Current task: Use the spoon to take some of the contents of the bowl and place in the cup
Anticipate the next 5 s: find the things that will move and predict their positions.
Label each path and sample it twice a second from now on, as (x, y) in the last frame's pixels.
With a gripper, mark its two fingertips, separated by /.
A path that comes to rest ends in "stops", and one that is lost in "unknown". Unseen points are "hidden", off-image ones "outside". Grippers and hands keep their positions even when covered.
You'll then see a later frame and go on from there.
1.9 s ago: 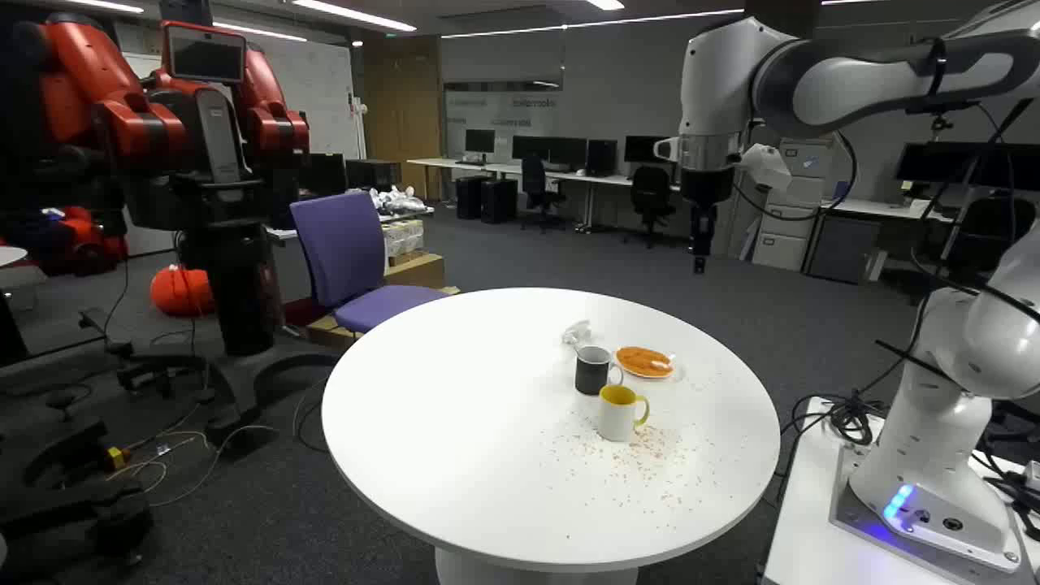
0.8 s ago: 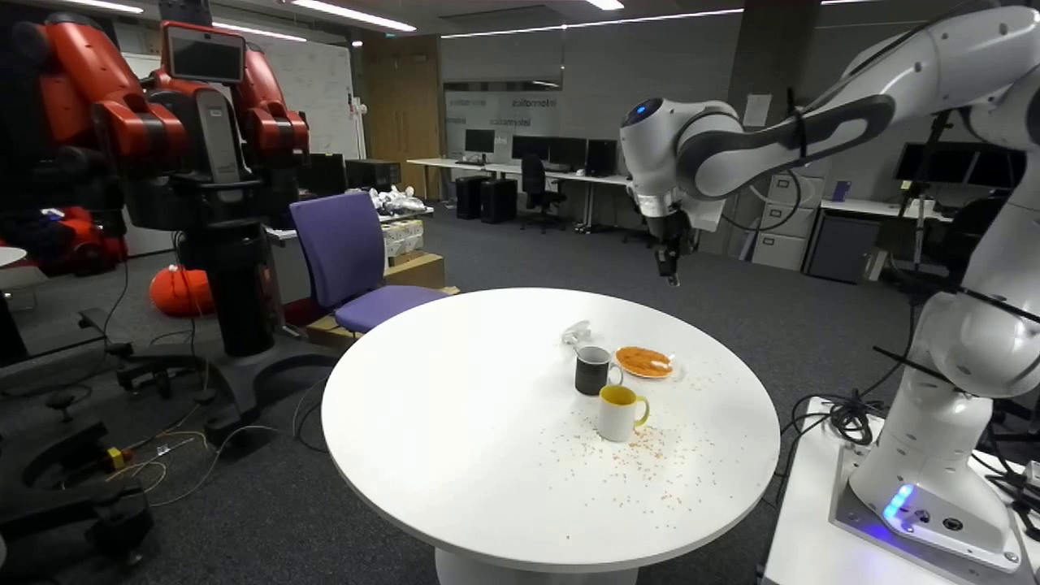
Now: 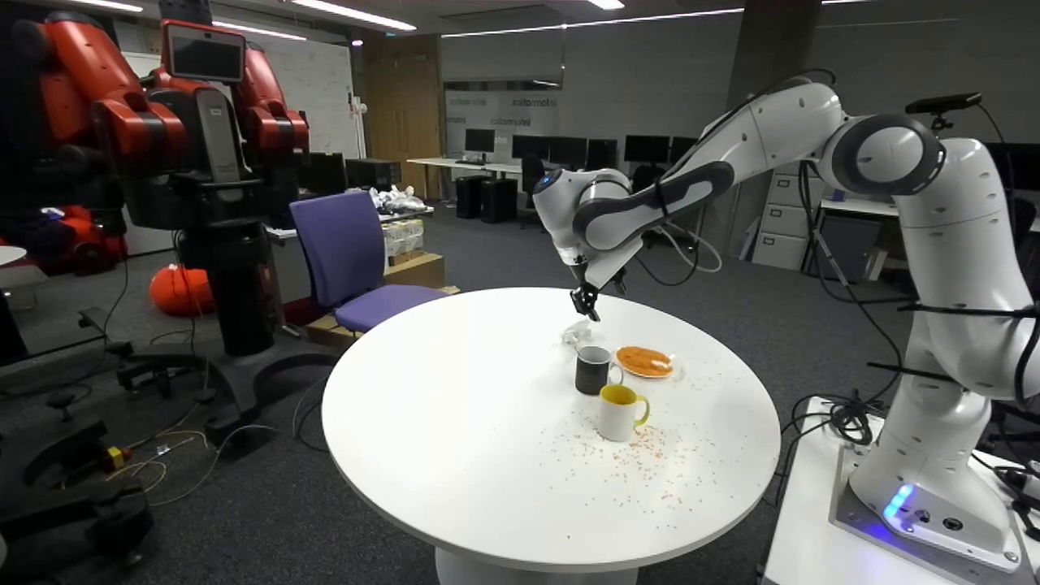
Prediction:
metal spoon: (587, 362) (587, 362) (587, 362) (587, 362) (587, 362) (587, 362) (587, 362) (587, 362) (590, 354) (596, 323) (603, 292)
gripper: (621, 294)/(597, 319) (601, 312)/(573, 330) (579, 326)/(549, 338) (578, 331)/(547, 342) (591, 339)/(559, 348) (594, 342)/(562, 351) (588, 348)/(573, 352) (584, 349)/(583, 349) (584, 349)/(583, 349) (580, 319)/(579, 319) (599, 276)/(598, 276)

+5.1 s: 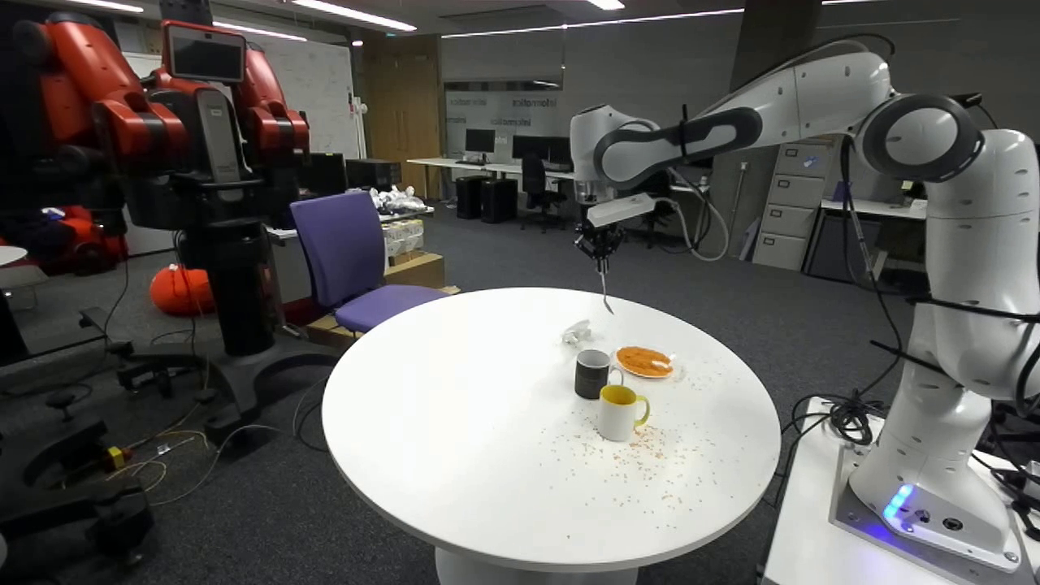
metal spoon: (605, 289) (622, 287) (657, 332) (707, 328) (712, 310) (706, 302) (704, 312) (692, 328) (679, 340) (669, 349) (658, 351)
gripper: (603, 271)/(602, 271) (621, 266)/(620, 266) (658, 322)/(658, 323) (707, 319)/(707, 320) (712, 296)/(712, 297) (697, 291)/(697, 292) (698, 302)/(698, 303) (683, 322)/(683, 323) (669, 332)/(669, 333) (658, 337)/(658, 338) (648, 341)/(648, 341)

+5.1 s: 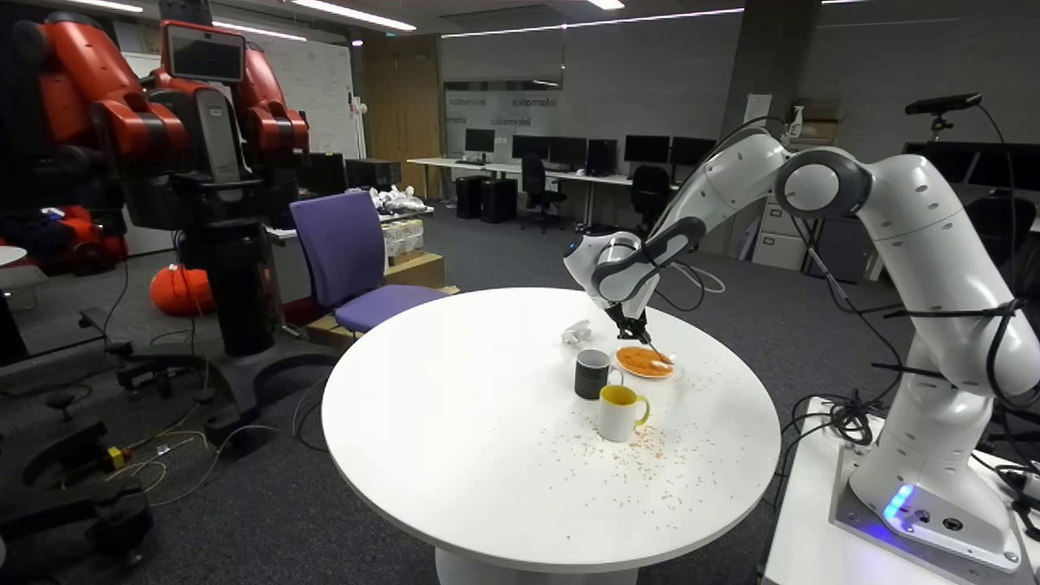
metal spoon: (656, 351) (650, 353) (644, 354) (639, 356) (637, 356) (635, 354) (632, 353) stops
gripper: (647, 341)/(647, 341) (636, 344)/(636, 344) (631, 345)/(630, 346) (630, 345)/(630, 346) (627, 343)/(627, 344) (622, 341)/(622, 341) (619, 340)/(618, 340) stops

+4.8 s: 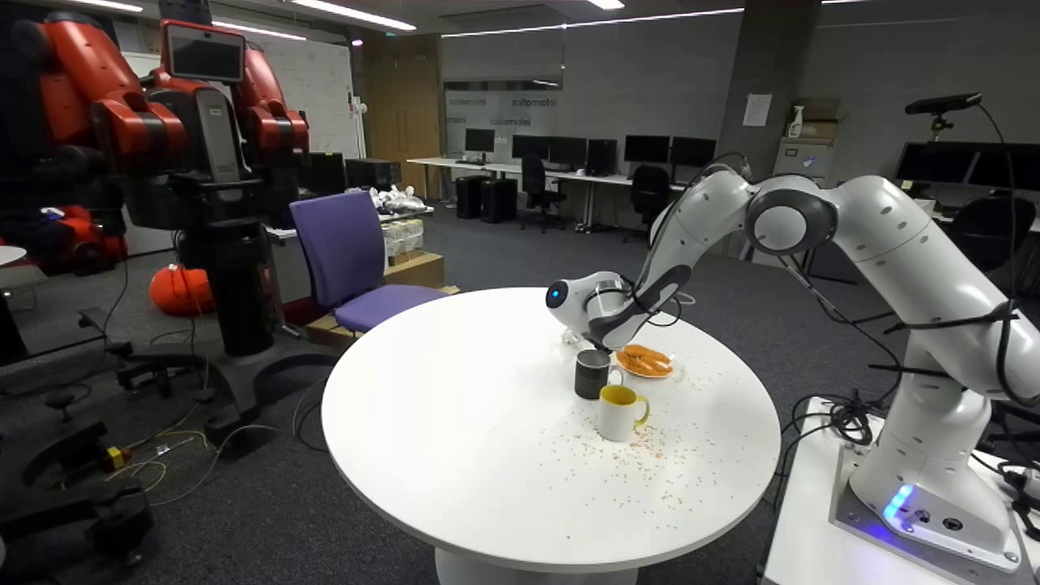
metal spoon: (624, 354) (624, 354) (624, 354) (623, 354) (622, 353) (620, 351) (618, 347) (616, 340) (614, 335) (614, 330) hidden
gripper: (616, 346)/(616, 347) (615, 346)/(615, 347) (615, 346)/(615, 346) (618, 345)/(617, 346) (621, 344)/(621, 345) (619, 339)/(619, 340) (618, 334)/(617, 335) (615, 326)/(615, 327) (615, 318)/(615, 319) (616, 314)/(615, 315) (617, 308)/(617, 309)

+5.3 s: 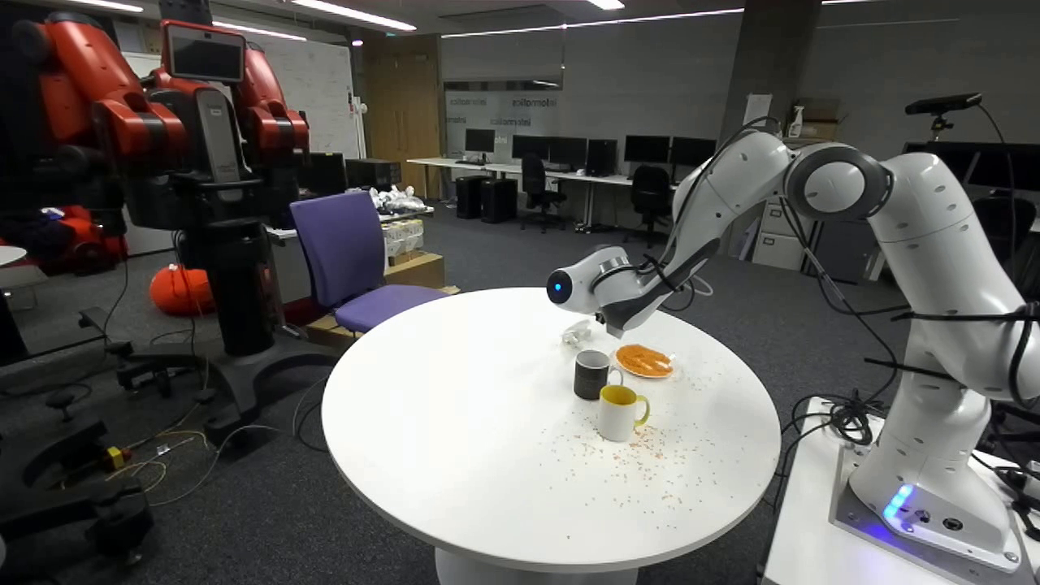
gripper: (621, 304)/(621, 305) (623, 297)/(622, 298) (618, 299)/(617, 300) (612, 300)/(612, 301) (604, 303)/(604, 304) (598, 307)/(598, 308) (593, 313)/(592, 314) (584, 318)/(584, 319) (574, 327)/(573, 328) (572, 336)/(572, 337) (576, 344)/(575, 345)

